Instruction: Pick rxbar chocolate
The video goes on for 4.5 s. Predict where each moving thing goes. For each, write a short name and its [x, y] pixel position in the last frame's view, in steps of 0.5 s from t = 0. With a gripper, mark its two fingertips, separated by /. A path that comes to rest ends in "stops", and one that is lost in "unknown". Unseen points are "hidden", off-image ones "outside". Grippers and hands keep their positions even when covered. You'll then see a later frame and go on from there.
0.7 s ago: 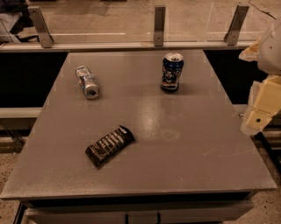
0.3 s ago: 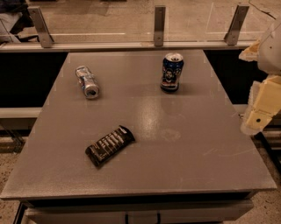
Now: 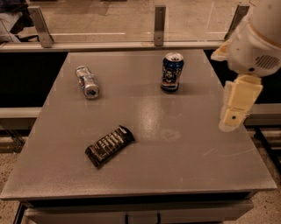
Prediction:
black RXBAR chocolate bar: [110, 146] [110, 146] [110, 146] [110, 146] [110, 146] [110, 146] [110, 144] [110, 142] [115, 128] [121, 108]
robot gripper: [212, 57]/[226, 129] [159, 69]/[187, 134] [126, 84]/[164, 141] [107, 100]/[152, 149] [102, 112]/[145, 155] [101, 121]/[138, 157] [107, 126]/[132, 152] [112, 131]/[126, 147] [119, 119]/[129, 132] [127, 100]/[136, 115]

